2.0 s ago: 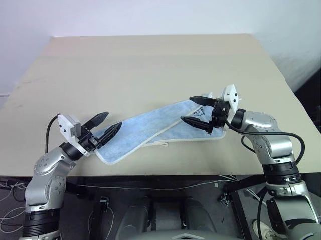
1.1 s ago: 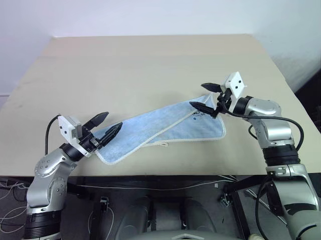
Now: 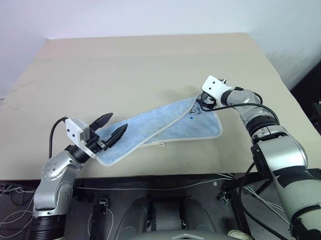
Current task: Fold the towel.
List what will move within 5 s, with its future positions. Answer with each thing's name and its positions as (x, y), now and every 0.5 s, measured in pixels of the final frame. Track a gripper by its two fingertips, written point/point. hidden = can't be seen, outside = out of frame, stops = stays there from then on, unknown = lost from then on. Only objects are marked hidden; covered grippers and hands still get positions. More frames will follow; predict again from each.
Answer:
left gripper: (113, 113)/(128, 124) (112, 112)/(128, 123) (111, 118)/(127, 127) (107, 125)/(124, 135) (102, 132)/(118, 142) (100, 136)/(115, 147) (104, 133)/(118, 145) (109, 129)/(123, 141) (111, 124)/(126, 136) (112, 122)/(127, 134) (113, 121)/(128, 134)
right gripper: (206, 91)/(196, 100) (203, 92)/(196, 103) (197, 90)/(191, 107) (193, 101)/(192, 104) (193, 98)/(192, 101) (194, 78)/(194, 81) (193, 93)/(193, 106) (195, 93)/(194, 112) (204, 88)/(200, 101) (200, 91)/(196, 100) (201, 94)/(200, 97)

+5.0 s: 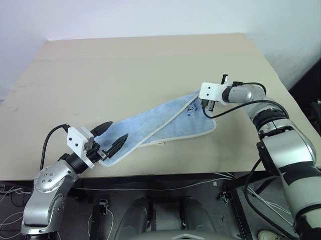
light blue towel: (155, 125) (155, 130) (149, 133) (149, 133) (149, 133) (151, 126) (149, 129) (150, 128) (151, 127) (160, 119) (169, 113)
left gripper: (113, 121)/(128, 134) (125, 119)/(139, 130) (131, 120)/(144, 133) (129, 123)/(141, 135) (127, 125)/(139, 137) (126, 122)/(138, 135) (126, 122)/(139, 134) (126, 122)/(139, 135) (127, 125)/(139, 137) (126, 125)/(138, 137) (129, 124)/(141, 136)
right gripper: (201, 94)/(200, 97) (228, 110)/(229, 113) (199, 121)/(198, 130) (202, 119)/(202, 134) (200, 116)/(196, 127) (186, 89)/(189, 94) (186, 106)/(189, 113) (192, 90)/(194, 106) (199, 100)/(200, 101) (207, 68)/(211, 71) (231, 61)/(233, 64)

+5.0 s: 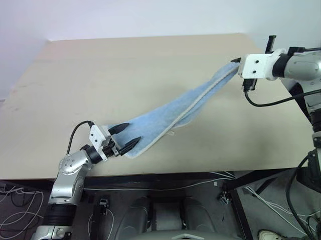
light blue towel: (169, 113) (167, 114) (165, 116) (165, 117) (162, 112) (156, 100) (150, 88) (153, 71) (173, 111) (173, 118) (171, 118)
left gripper: (129, 124)/(141, 136) (126, 133)/(134, 148) (122, 143)/(128, 160) (131, 145)/(134, 164) (127, 132)/(128, 149) (105, 95)/(106, 106) (83, 58)/(84, 62) (69, 47)/(70, 49) (57, 93)/(58, 95) (88, 126)/(89, 130) (124, 133)/(127, 148)
right gripper: (231, 61)/(233, 64) (222, 59)/(224, 62) (214, 58)/(216, 61) (216, 61)/(217, 64) (218, 63)/(219, 65) (223, 63)/(223, 65) (227, 63)/(227, 65) (232, 57)/(232, 59) (246, 116)/(244, 120) (229, 124)/(224, 130) (221, 116)/(219, 121)

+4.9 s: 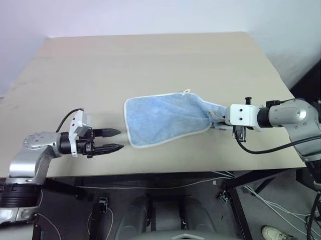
light blue towel: (172, 118) (171, 118) (172, 115) (174, 112) (166, 104) (149, 95) (145, 101) (141, 121) (139, 134) (138, 129) (139, 127)
left gripper: (121, 132)/(124, 146) (137, 136)/(140, 157) (129, 129)/(131, 142) (121, 122)/(122, 127) (94, 93)/(95, 94) (80, 80)/(80, 81) (75, 91)/(75, 92) (64, 124)/(64, 126) (55, 143)/(56, 145) (71, 114)/(73, 116) (69, 115)/(72, 118)
right gripper: (221, 117)/(219, 122) (220, 113)/(219, 117) (222, 110)/(221, 113) (224, 107)/(223, 110) (229, 98)/(229, 101) (220, 94)/(219, 97) (216, 106)/(215, 110) (217, 134)/(215, 138) (217, 149)/(216, 153) (207, 121)/(205, 125) (205, 116)/(205, 123)

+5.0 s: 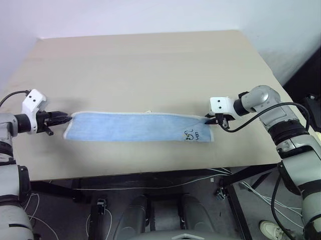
light blue towel: (139, 127) (139, 127) (141, 127) (141, 127) (142, 127) (148, 128) (158, 128) (149, 128) (142, 128) (139, 128) (135, 129)
left gripper: (69, 115)/(72, 118) (63, 106)/(78, 120) (105, 119)/(114, 135) (135, 125)/(142, 144) (141, 126)/(148, 145) (139, 127)/(146, 145) (137, 126)/(145, 144) (139, 125)/(147, 143) (136, 126)/(146, 143) (129, 128)/(140, 145) (127, 127)/(138, 145)
right gripper: (205, 116)/(205, 123) (209, 107)/(210, 122) (217, 129)/(218, 133) (213, 138)/(216, 142) (209, 134)/(212, 141) (216, 133)/(219, 137) (228, 130)/(231, 133) (199, 127)/(201, 129) (169, 132)/(171, 133) (151, 134)/(153, 136) (154, 128)/(147, 139)

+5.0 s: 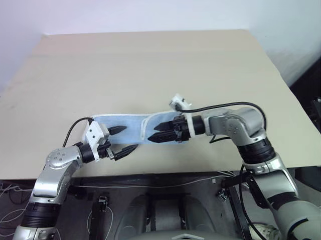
light blue towel: (135, 129) (135, 129) (135, 129) (135, 130) (134, 130) (136, 130) (136, 130) (136, 130) (144, 128) (153, 126) (161, 125)
left gripper: (127, 127)/(138, 145) (145, 113)/(149, 121) (141, 113)/(146, 124) (137, 113)/(144, 126) (106, 109)/(117, 121) (73, 133)/(74, 136) (89, 131)/(90, 135) (95, 128)/(95, 131) (119, 123)/(119, 126) (143, 117)/(142, 120) (168, 116)/(167, 118)
right gripper: (154, 128)/(147, 139) (169, 107)/(167, 110) (167, 107)/(162, 114) (166, 106)/(158, 117) (159, 103)/(151, 124) (156, 104)/(151, 125) (158, 103)/(152, 124) (162, 101)/(154, 120) (179, 94)/(168, 111) (196, 87)/(182, 101) (212, 82)/(194, 93)

